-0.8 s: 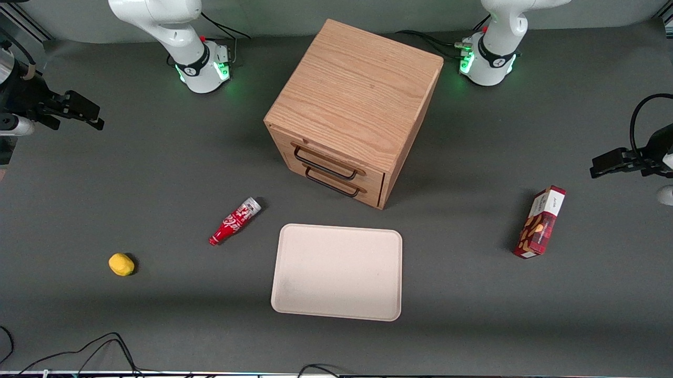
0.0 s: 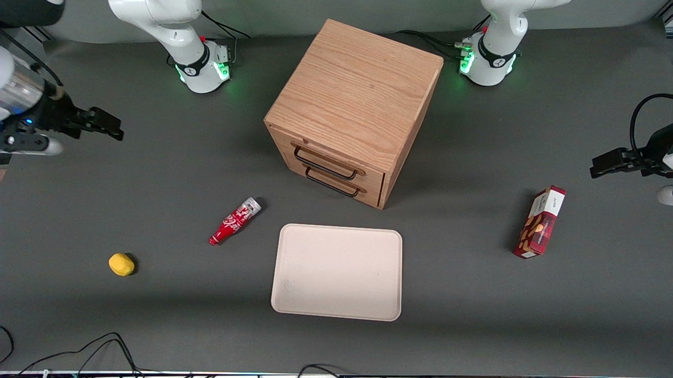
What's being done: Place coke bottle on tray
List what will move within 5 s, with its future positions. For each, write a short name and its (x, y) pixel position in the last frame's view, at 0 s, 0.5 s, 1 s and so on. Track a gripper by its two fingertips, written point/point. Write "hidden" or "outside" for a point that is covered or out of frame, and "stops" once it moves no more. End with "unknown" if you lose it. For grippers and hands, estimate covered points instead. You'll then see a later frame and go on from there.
red coke bottle: (236, 220) (236, 220) (236, 220) (236, 220) (236, 220) (236, 220) (235, 220) (229, 224) (213, 235) (214, 239) (273, 261)
gripper: (82, 136)/(121, 137) (167, 164)/(198, 177) (207, 184)/(230, 203) (229, 198)/(248, 219) (228, 203)/(244, 223) (227, 208)/(243, 227) (231, 212)/(244, 227) (232, 218)/(241, 229) (211, 229)/(224, 240) (206, 234)/(225, 240) (270, 260)/(289, 261)

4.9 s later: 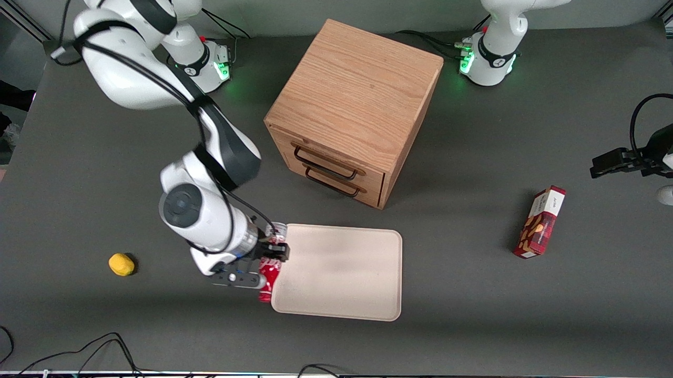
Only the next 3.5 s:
red coke bottle: (272, 260) (279, 266) (287, 271) (291, 271) (294, 271) (297, 271) (299, 271) (303, 271)
gripper: (265, 257)/(283, 258) (285, 266)/(301, 267) (281, 270)/(299, 271) (275, 272)/(303, 273) (215, 271)/(247, 275) (129, 215)/(165, 220) (98, 158)/(133, 163) (98, 148)/(134, 152)

